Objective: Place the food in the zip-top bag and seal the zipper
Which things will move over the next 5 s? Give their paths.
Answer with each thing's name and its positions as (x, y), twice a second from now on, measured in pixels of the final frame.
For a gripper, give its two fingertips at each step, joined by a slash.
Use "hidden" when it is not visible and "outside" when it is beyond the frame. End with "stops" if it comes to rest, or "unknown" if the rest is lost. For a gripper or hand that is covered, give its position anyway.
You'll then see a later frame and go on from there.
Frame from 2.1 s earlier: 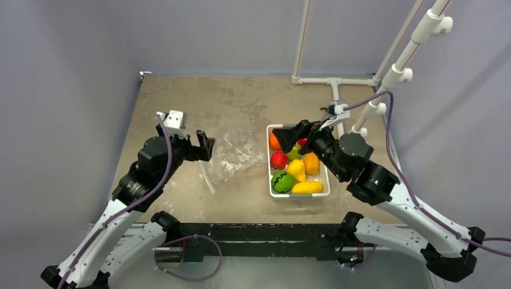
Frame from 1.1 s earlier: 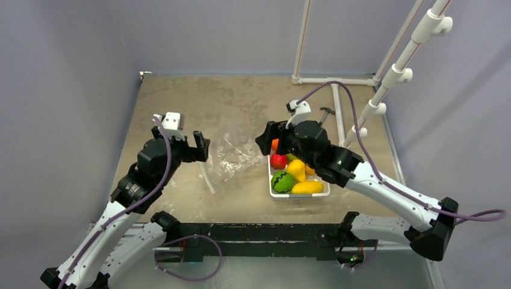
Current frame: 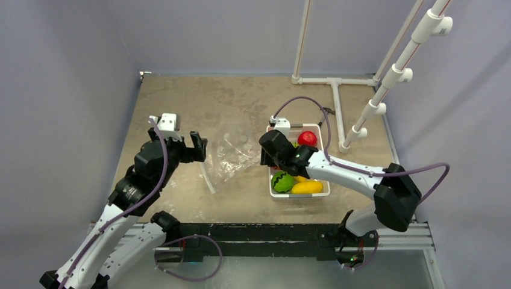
clear zip-top bag: (232, 156) (232, 156) (232, 156) (232, 156) (232, 156) (232, 156) (232, 156) (235, 155) (232, 147) stops
robot's left gripper: (180, 136)/(206, 139) (180, 137)/(205, 139) (178, 139)/(204, 139) (185, 154)/(207, 148) (188, 164)/(208, 157) (184, 166)/(203, 157) (180, 165)/(200, 156) (178, 165)/(198, 155) (178, 165)/(198, 156) (185, 161)/(203, 153) (197, 155)/(211, 150)
robot's right gripper: (262, 156)/(271, 156) (268, 159)/(270, 159) (270, 154)/(278, 155) (263, 139)/(277, 140) (240, 140)/(261, 137) (224, 147)/(246, 141) (225, 154)/(246, 148) (236, 152)/(236, 152) (237, 143)/(237, 143) (243, 136)/(243, 136) (247, 138)/(247, 138)

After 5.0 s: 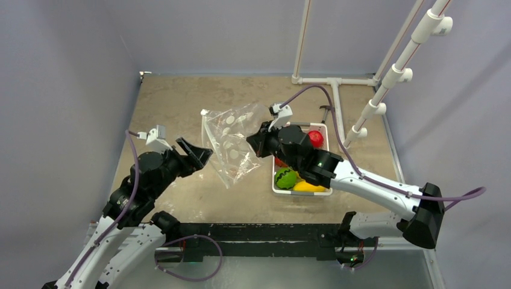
clear zip-top bag: (232, 143) (229, 143) (226, 144) (212, 138) (204, 132) (200, 131) (195, 136) (197, 138) (206, 136) (207, 141) (206, 143)
robot's left gripper: (198, 155)/(211, 150) (208, 151)/(211, 150) (208, 150)/(208, 150) (197, 141)/(197, 141) (190, 133)/(190, 133) (185, 132)/(185, 132) (180, 135)/(180, 135) (179, 139)/(179, 139) (185, 137)/(185, 137) (189, 131)/(189, 131) (193, 132)/(193, 132)
robot's right gripper: (247, 138)/(247, 138) (246, 138)/(246, 138) (244, 140)/(244, 140) (236, 143)/(248, 140) (218, 132)/(234, 127) (199, 135)/(217, 130) (204, 137)/(216, 135) (228, 144)/(228, 144) (234, 141)/(234, 141) (226, 139)/(238, 138) (252, 131)/(269, 134)

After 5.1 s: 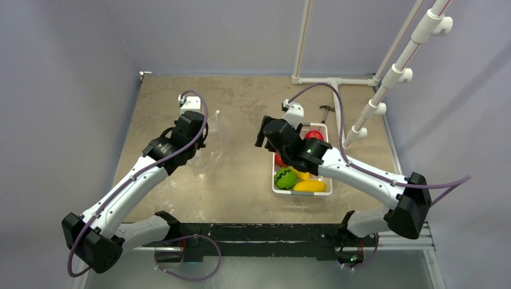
light green pear: hidden (299, 149) (298, 149) (298, 149) (297, 148) (298, 143) (285, 130) (248, 136) (220, 150) (215, 154) (215, 156)
robot's right gripper: (259, 134)/(279, 138) (284, 132)/(305, 141) (292, 139)/(311, 148) (295, 138)/(309, 145) (297, 142)/(305, 146) (301, 144)/(303, 145) (295, 120)/(298, 121) (248, 132)/(252, 132) (224, 143)/(227, 142) (217, 148)/(221, 147) (215, 147)/(219, 147)

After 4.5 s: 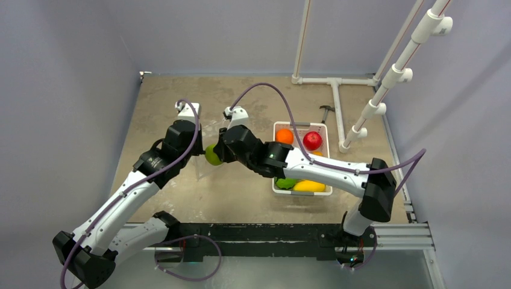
light green pear: (215, 154) (215, 156) (210, 159) stops
round orange: (284, 137) (284, 137) (284, 137) (284, 137) (284, 137) (284, 137) (284, 137) (284, 137) (286, 138) (279, 131) (272, 124)
robot's right gripper: (217, 147)/(221, 147) (214, 148)/(219, 148) (208, 146)/(227, 144) (231, 135)/(251, 138) (270, 127)/(288, 134) (285, 128)/(303, 136) (282, 128)/(302, 136) (279, 130)/(297, 138) (280, 134)/(295, 140) (283, 131)/(296, 137) (284, 119)/(299, 124)

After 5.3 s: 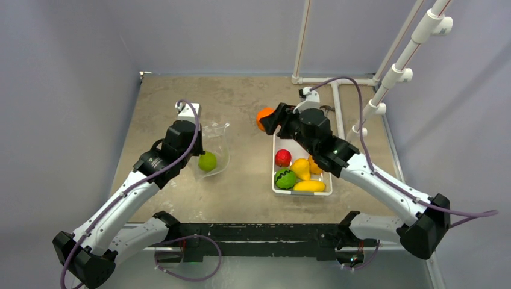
round orange: (267, 120) (231, 140) (217, 150) (213, 153) (212, 162) stops
robot's right gripper: (262, 119)/(277, 120) (226, 142)/(241, 137) (210, 153)/(226, 148) (207, 153)/(223, 149) (205, 153)/(228, 150) (219, 141)/(243, 141) (252, 146)/(274, 151) (276, 146)/(295, 154) (282, 147)/(299, 154) (279, 149)/(294, 154) (277, 155)/(292, 160)

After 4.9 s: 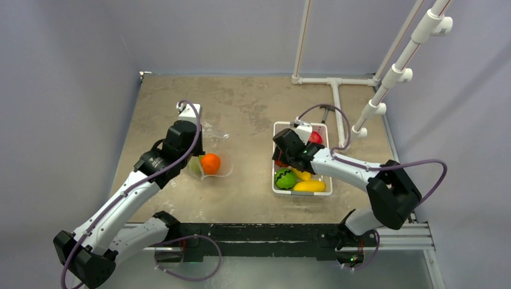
red apple: (283, 158) (285, 158) (286, 145) (268, 140) (240, 148) (218, 155) (211, 152) (208, 148) hidden hidden hidden
robot's right gripper: (278, 154)/(293, 159) (283, 158)/(287, 159) (284, 143)/(292, 146) (269, 136)/(279, 138) (231, 153)/(241, 151) (215, 158)/(225, 156) (205, 155)/(215, 153) (207, 151)/(218, 151) (204, 146)/(224, 150) (215, 143)/(234, 147) (240, 156)/(260, 160)

